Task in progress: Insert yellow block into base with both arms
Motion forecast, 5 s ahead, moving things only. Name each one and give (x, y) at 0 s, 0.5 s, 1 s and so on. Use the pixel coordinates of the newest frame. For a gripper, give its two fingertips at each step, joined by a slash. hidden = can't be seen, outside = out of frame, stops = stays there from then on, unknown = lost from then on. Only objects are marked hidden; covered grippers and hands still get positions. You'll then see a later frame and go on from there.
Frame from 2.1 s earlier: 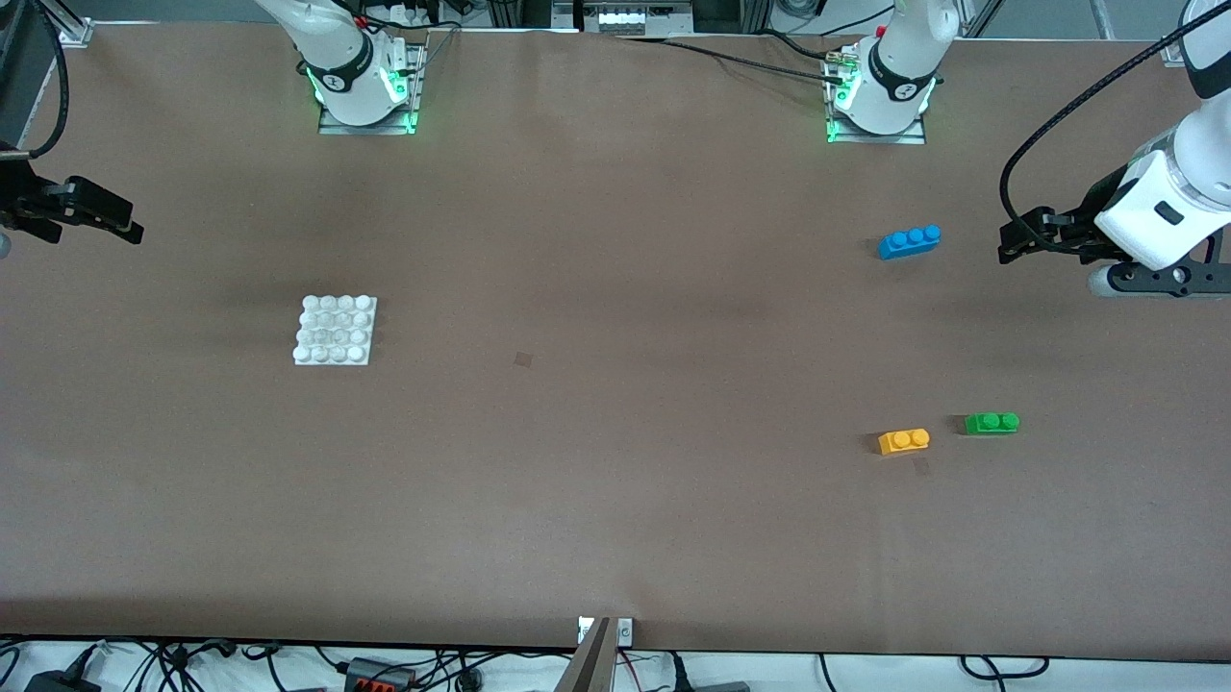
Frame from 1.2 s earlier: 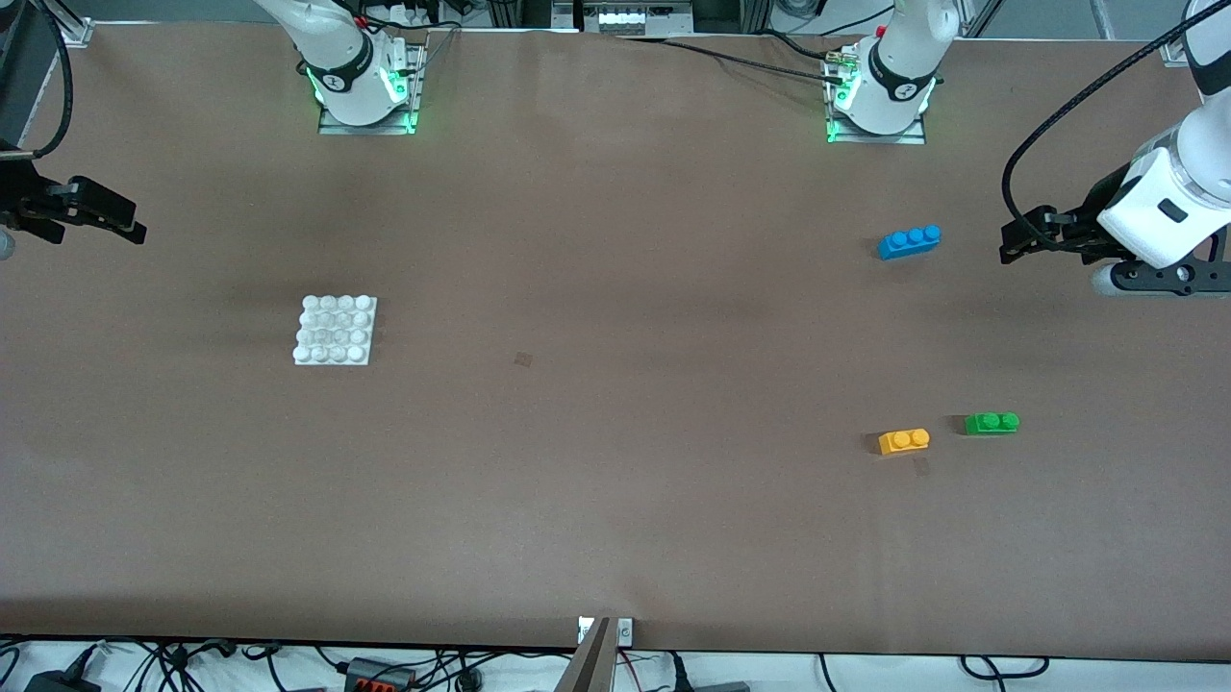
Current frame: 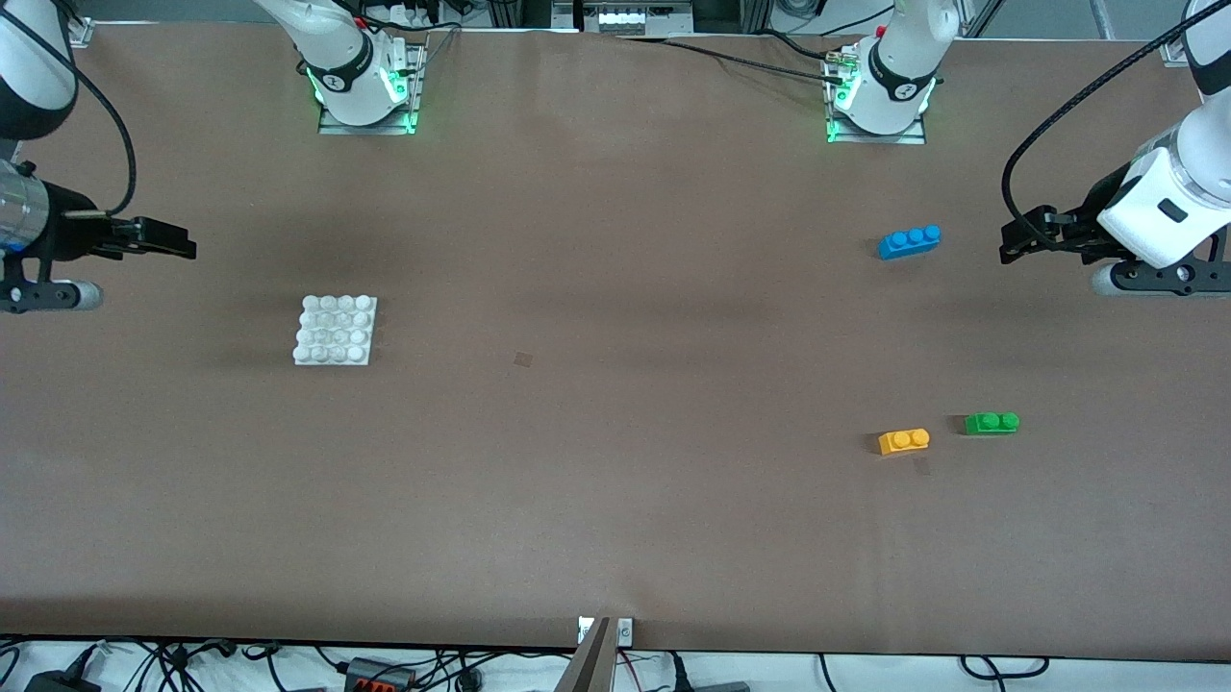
white studded base plate: (335, 331) (335, 331) (335, 331) (335, 331) (335, 331) (342, 330) (370, 329) (453, 330) (535, 332) (585, 333) (619, 327)
robot's left gripper: (1004, 257)/(1078, 258) (1003, 255)/(1077, 256) (1003, 255)/(1077, 256) (1004, 255)/(1078, 256) (1004, 255)/(1078, 256) (1004, 255)/(1078, 255) (1004, 258)/(1078, 259) (972, 352)/(1038, 354) (923, 431)/(978, 432) (893, 438)/(946, 440) (892, 440)/(945, 442)
robot's right gripper: (124, 253)/(191, 251) (209, 290)/(268, 286) (258, 331)/(310, 328) (289, 336)/(337, 334) (295, 338)/(332, 336) (297, 338)/(328, 337) (321, 338)/(353, 335) (408, 331)/(439, 330) (502, 336)/(533, 337) (549, 335)/(581, 336) (584, 328)/(615, 329)

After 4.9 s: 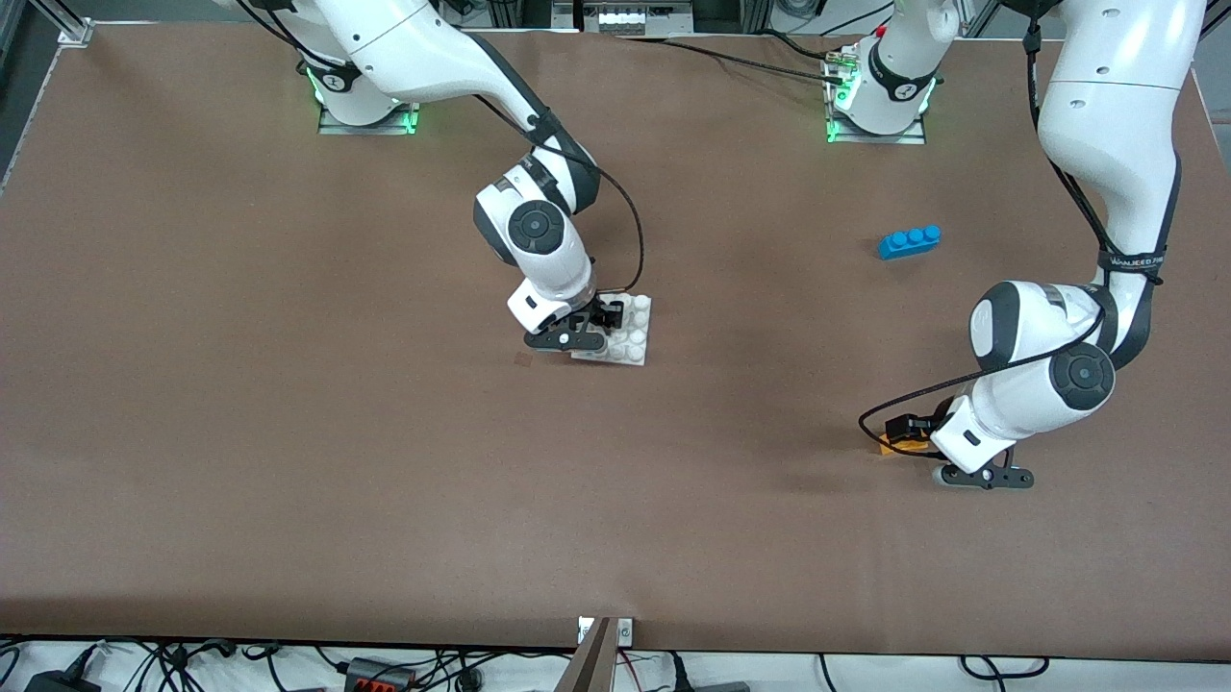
white studded base plate: (612, 329) (639, 322) (656, 317) stops
yellow block: (904, 442) (903, 442) (901, 443) (898, 444) (898, 444) (898, 444) (896, 445) (893, 446) (833, 418) hidden hidden
robot's left gripper: (892, 439)/(944, 441) (892, 440)/(944, 440) (888, 439)/(939, 437) (880, 443)/(931, 441) (878, 443)/(928, 441) (877, 443)/(928, 441) (880, 443)/(920, 441) (879, 446)/(915, 445) (819, 419)/(857, 424) (725, 379)/(764, 381) (643, 330)/(679, 335)
robot's right gripper: (575, 330)/(606, 331) (606, 321)/(636, 320) (623, 320)/(648, 319) (606, 319)/(640, 318) (479, 305)/(526, 305) (287, 275)/(358, 269) (144, 225)/(221, 229) (71, 201)/(139, 211) (72, 215)/(145, 217) (60, 232)/(136, 234) (62, 233)/(138, 234)

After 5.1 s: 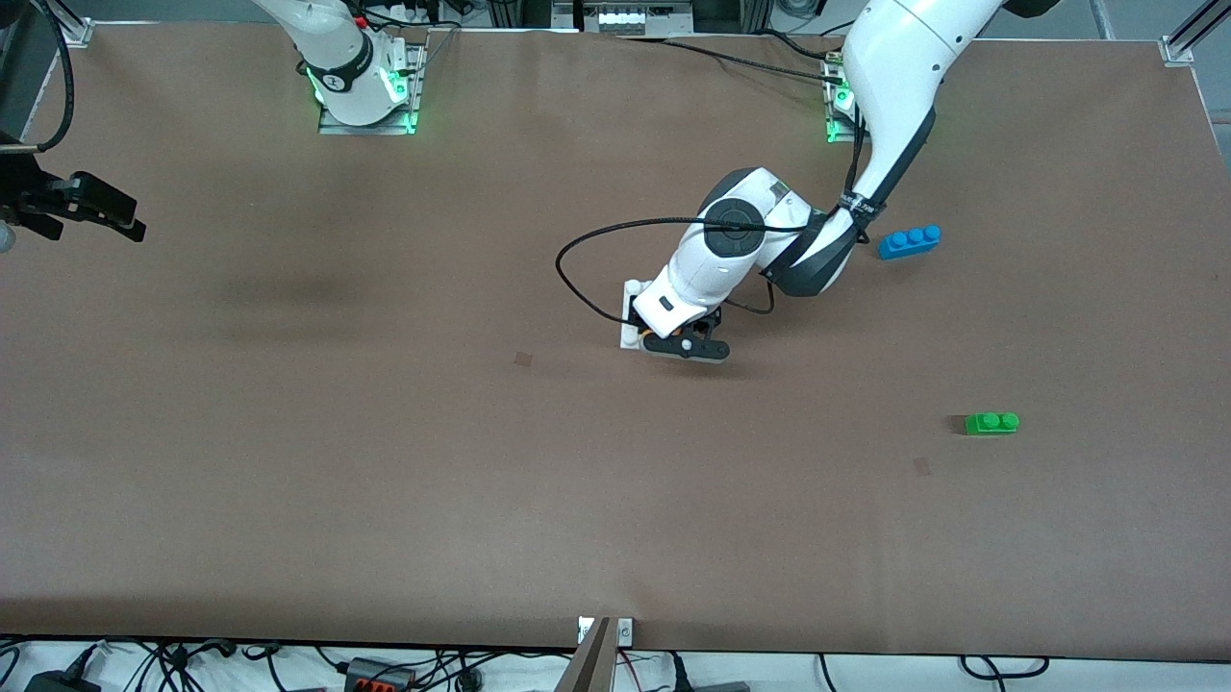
robot's left gripper: (642, 328)/(677, 332) (652, 304)/(687, 309) (648, 294)/(682, 297) (651, 300)/(686, 303) (644, 299)/(679, 302) (643, 299)/(677, 301) (649, 308)/(695, 309) (702, 324)/(757, 320) (821, 357)/(878, 345) (914, 344)/(976, 332) (997, 302)/(1064, 287)

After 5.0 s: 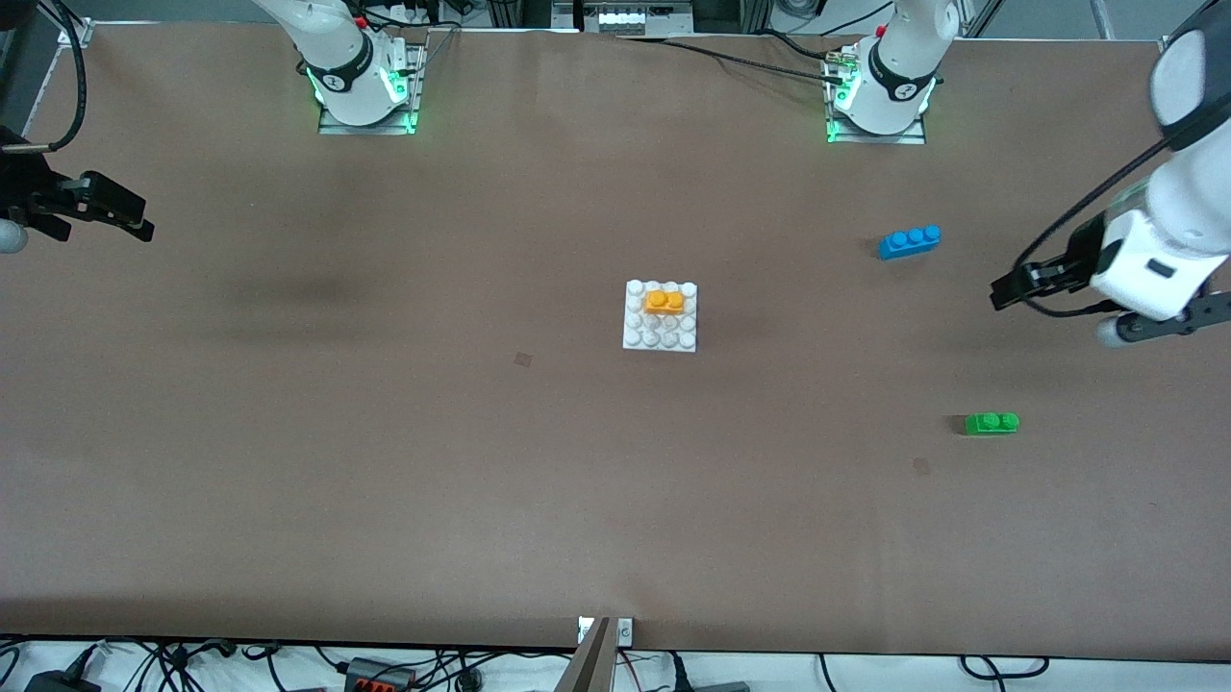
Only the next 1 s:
robot's left gripper: (997, 302)/(1065, 286) (1022, 286)/(1090, 275) (1022, 282)/(1093, 277)

